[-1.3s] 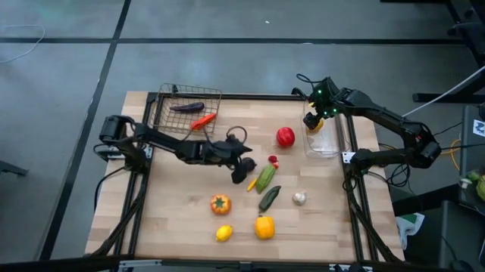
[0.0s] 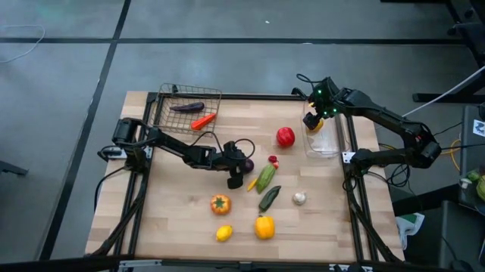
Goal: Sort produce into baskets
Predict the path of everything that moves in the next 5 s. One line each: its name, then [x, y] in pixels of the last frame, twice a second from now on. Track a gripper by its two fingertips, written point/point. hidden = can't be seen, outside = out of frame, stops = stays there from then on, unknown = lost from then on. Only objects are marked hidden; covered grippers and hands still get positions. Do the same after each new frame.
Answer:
dark purple onion: [247, 165] [248, 164] [249, 163] [247, 156] [235, 124] [221, 100] [204, 106] [195, 116] stops
robot's left gripper: [247, 158]/[249, 172] [245, 160]/[247, 173] [245, 160]/[248, 172] [249, 153]/[253, 165] [244, 118]/[249, 130] [216, 94]/[225, 103] [200, 100]/[210, 107] [194, 110]/[204, 117] [194, 110]/[204, 117] stops

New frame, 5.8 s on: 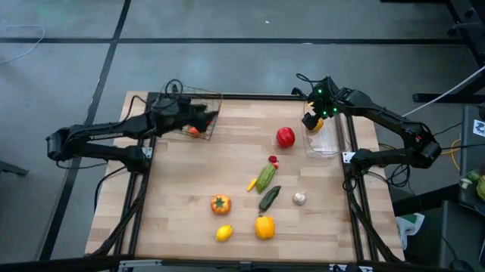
orange-red tomato: [221, 204] [221, 204] [221, 204] [221, 204] [221, 204] [221, 204] [221, 204] [222, 193] [223, 180] [223, 172] [223, 172]
robot's left gripper: [208, 108]/[218, 113] [214, 139]/[224, 144] [215, 151]/[226, 159] [216, 166]/[227, 176] [214, 188]/[220, 201] [202, 204]/[206, 220] [211, 204]/[215, 222] [217, 190]/[223, 206] [222, 173]/[229, 189] [227, 155]/[235, 169] [231, 146]/[239, 161]
robot's right gripper: [304, 119]/[313, 111] [304, 119]/[313, 111] [304, 119]/[313, 111] [304, 119]/[313, 111] [304, 119]/[313, 111] [303, 118]/[312, 110] [302, 116]/[311, 108] [295, 124]/[302, 117] [274, 141]/[277, 129] [262, 158]/[263, 145] [255, 163]/[256, 150]

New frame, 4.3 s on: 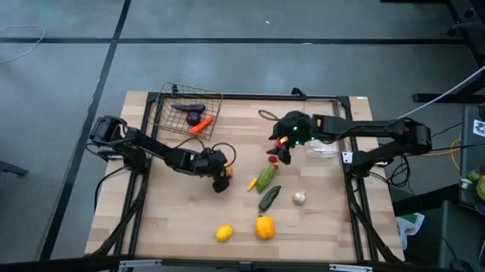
orange-red tomato: [224, 172] [223, 172] [222, 172] [222, 172] [226, 172] [233, 173] stops
robot's left gripper: [224, 162]/[232, 177] [230, 148]/[239, 161] [212, 153]/[219, 170] [193, 156]/[204, 170] [204, 158]/[215, 171] [213, 156]/[225, 168] stops
robot's right gripper: [267, 153]/[269, 140] [255, 162]/[256, 149] [254, 163]/[256, 150] [251, 162]/[253, 149] [244, 165]/[245, 152] [242, 175]/[242, 162] [240, 176]/[240, 163] [240, 176]/[240, 162] [239, 176]/[240, 163] [238, 181]/[239, 166] [238, 179]/[238, 161]

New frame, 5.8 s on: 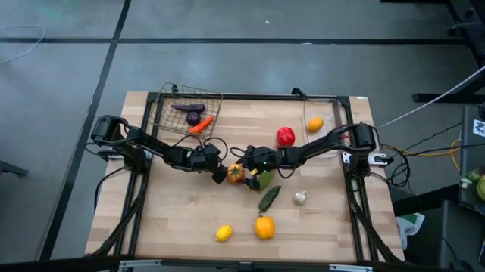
orange-red tomato: [236, 174] [234, 175] [234, 175] [234, 175] [235, 175] [234, 175] [236, 172] [238, 171] [262, 142] [288, 116] [312, 106]
robot's right gripper: [237, 181]/[237, 164] [236, 183]/[235, 166] [235, 183]/[235, 165] [235, 183]/[235, 165] [235, 183]/[235, 165] [236, 182]/[236, 164] [237, 179]/[237, 163] [239, 177]/[239, 162] [255, 160]/[256, 143] [287, 120]/[296, 105] [310, 111]/[322, 101]

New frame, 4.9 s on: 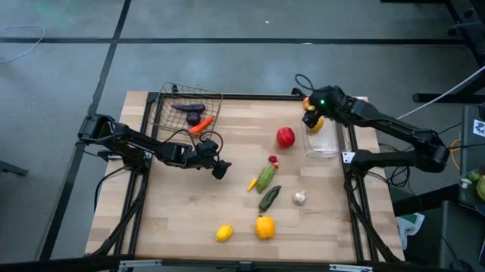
orange-red tomato: [311, 104] [313, 113] [312, 113] [312, 114] [312, 114] [312, 115] [311, 117] stops
yellow-orange mango: [315, 124] [315, 125] [318, 128] [317, 127] [317, 127] [317, 129] [322, 133] [324, 134] [322, 133] [319, 131] hidden
robot's right gripper: [307, 109]/[320, 98] [308, 116]/[320, 107] [308, 118]/[319, 109] [308, 118]/[319, 109] [308, 118]/[319, 109] [307, 119]/[319, 110] [305, 120]/[317, 111] [299, 118]/[308, 109] [296, 132]/[295, 121] [290, 148]/[286, 133] [292, 161]/[285, 146]

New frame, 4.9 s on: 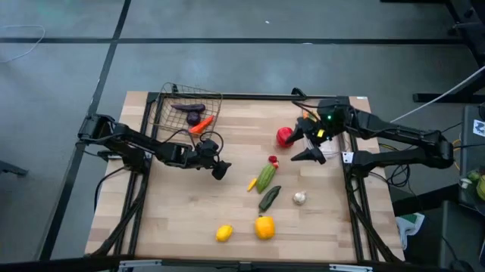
light green gourd: [265, 178] [265, 178] [265, 178] [265, 178] [265, 178] [264, 172] [259, 159] [255, 146] [239, 123] hidden hidden
robot's left gripper: [220, 154]/[231, 164] [221, 154]/[233, 163] [240, 153]/[248, 165] [263, 157]/[273, 173] [264, 166]/[275, 181] [261, 167]/[271, 181] [262, 169]/[269, 179] [259, 153]/[266, 162] [235, 117]/[244, 125] [207, 100]/[217, 106] [203, 103]/[213, 109]
robot's right gripper: [291, 159]/[285, 144] [288, 161]/[284, 144] [287, 160]/[283, 143] [287, 160]/[283, 143] [288, 160]/[284, 143] [288, 160]/[284, 143] [289, 161]/[285, 144] [294, 169]/[289, 154] [296, 180]/[290, 163] stops

